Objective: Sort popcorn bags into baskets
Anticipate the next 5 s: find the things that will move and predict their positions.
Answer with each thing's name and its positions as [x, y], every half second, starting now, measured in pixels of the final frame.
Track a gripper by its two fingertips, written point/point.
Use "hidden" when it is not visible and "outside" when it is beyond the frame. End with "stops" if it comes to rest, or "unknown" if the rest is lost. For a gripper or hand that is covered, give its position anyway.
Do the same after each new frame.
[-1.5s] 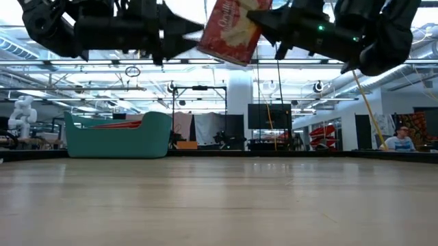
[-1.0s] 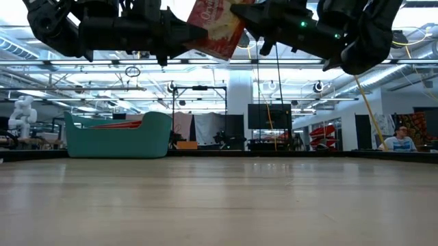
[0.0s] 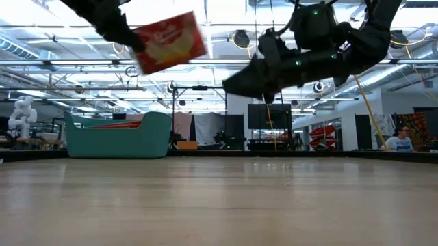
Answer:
red popcorn bag: [168, 43] [156, 49] [144, 56] [136, 57] [128, 63] [135, 70] [153, 82] [170, 94] [177, 76] [180, 19] [174, 17]
robot's left gripper: [146, 49]/[146, 48] [117, 71]/[117, 71] [106, 83]/[106, 82] [107, 60]/[106, 59] [97, 69]/[95, 68] [106, 65]/[105, 64] [114, 55]/[113, 53] [108, 65]/[106, 60] [132, 92]/[134, 84] [138, 70]/[138, 56] [150, 38]/[149, 22]
robot's right gripper: [223, 82]/[226, 88] [227, 97]/[229, 101] [218, 76]/[221, 82] [181, 59]/[190, 68] [166, 62]/[171, 71] [166, 51]/[174, 63] [164, 52]/[167, 56] [178, 77]/[178, 77] [187, 65]/[187, 65] [193, 7]/[193, 7] outside

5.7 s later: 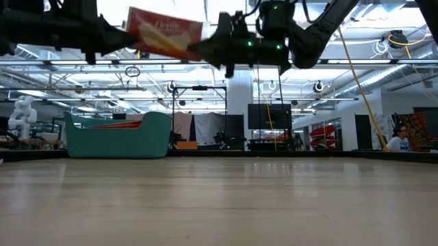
red popcorn bag: [164, 35] [156, 61] [156, 61] [168, 42] [181, 23] [174, 11] [170, 12] [162, 36] [147, 67] [137, 87] [130, 99]
robot's left gripper: [139, 38]/[139, 37] [127, 62]/[127, 61] [127, 62]/[127, 61] [121, 90]/[123, 81] [132, 77]/[134, 64] [138, 46]/[139, 31] [155, 36]/[157, 26] [151, 38]/[151, 37] [134, 69]/[135, 68] [121, 78]/[122, 78] [114, 88]/[117, 87]
robot's right gripper: [188, 42]/[190, 46] [193, 60]/[196, 70] [189, 56]/[189, 57] [194, 51]/[194, 51] [200, 14]/[200, 14] outside outside [189, 27]/[190, 27] [202, 72]/[205, 76] [204, 84]/[206, 88] [203, 79]/[204, 84]

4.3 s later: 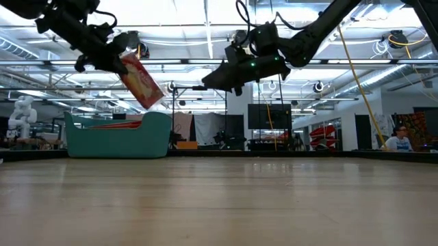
red popcorn bag: [140, 83] [133, 94] [126, 106] [118, 111] [114, 118] [114, 118] [114, 118] [114, 118] [112, 118] [109, 110] [110, 120]
robot's left gripper: [127, 74]/[128, 73] [116, 87]/[118, 86] [110, 90]/[117, 88] [106, 93]/[116, 91] [110, 100]/[117, 96] [128, 99]/[136, 101] [133, 102]/[139, 110] [137, 121]/[139, 125] [137, 127]/[137, 127] [134, 110]/[134, 110] [124, 110]/[126, 112]

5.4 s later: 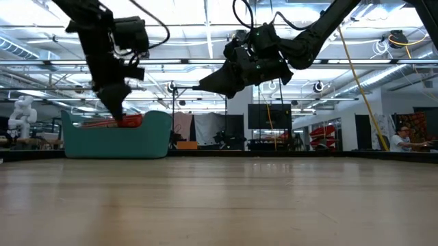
robot's left gripper: [120, 119]/[122, 121] [122, 131]/[123, 131] [131, 102]/[132, 103] [119, 121]/[121, 122] [117, 127]/[119, 128] [124, 101]/[126, 101] [113, 124]/[115, 125] [127, 136]/[129, 136] [134, 118]/[136, 118] [129, 127]/[131, 127] [123, 100]/[125, 101]

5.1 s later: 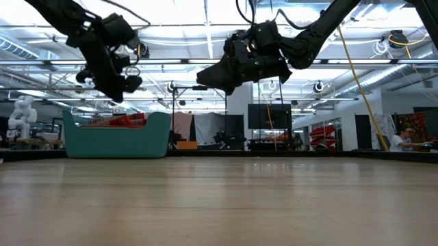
red popcorn bag: hidden hidden hidden hidden hidden hidden [1, 165] [48, 148] [129, 119] [152, 92] [166, 76]
robot's left gripper: [120, 102]/[122, 102] [119, 126]/[121, 127] [119, 123]/[122, 123] [122, 86]/[124, 86] [74, 86]/[70, 82] [6, 140]/outside outside [77, 133]/[77, 133] [147, 79]/[147, 79] [156, 60]/[156, 60] [168, 42]/[168, 42]
robot's right gripper: [198, 77]/[198, 82] [198, 76]/[198, 81] [198, 76]/[197, 81] [195, 76]/[194, 82] [186, 75]/[185, 82] [201, 93]/[198, 101] [204, 95]/[201, 103] [199, 91]/[197, 98] [190, 77]/[192, 83] [197, 88]/[205, 93] [196, 80]/[203, 86]

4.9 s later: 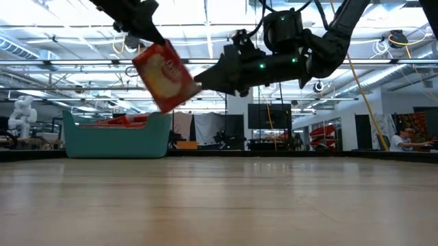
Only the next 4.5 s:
red popcorn bag: [166, 77] [166, 73] [175, 69] [186, 63] [202, 50] [204, 47] [205, 48] [192, 50] [176, 52] [163, 53]
robot's left gripper: [165, 45]/[165, 45] [169, 42]/[170, 42] [164, 47]/[165, 47] [141, 57]/[144, 60] [167, 40]/[160, 61] [177, 36]/[172, 52] [181, 29]/[172, 53] [196, 41]/[189, 56] [186, 46]/[185, 47] [144, 45]/[144, 47]
robot's right gripper: [196, 83]/[204, 89] [175, 85]/[181, 91] [180, 82]/[181, 83] [202, 68]/[202, 69] [215, 56]/[214, 56] [218, 53]/[217, 54] [220, 53]/[220, 54] [219, 52]/[219, 53] [218, 54]/[217, 62] [227, 59]/[228, 70]

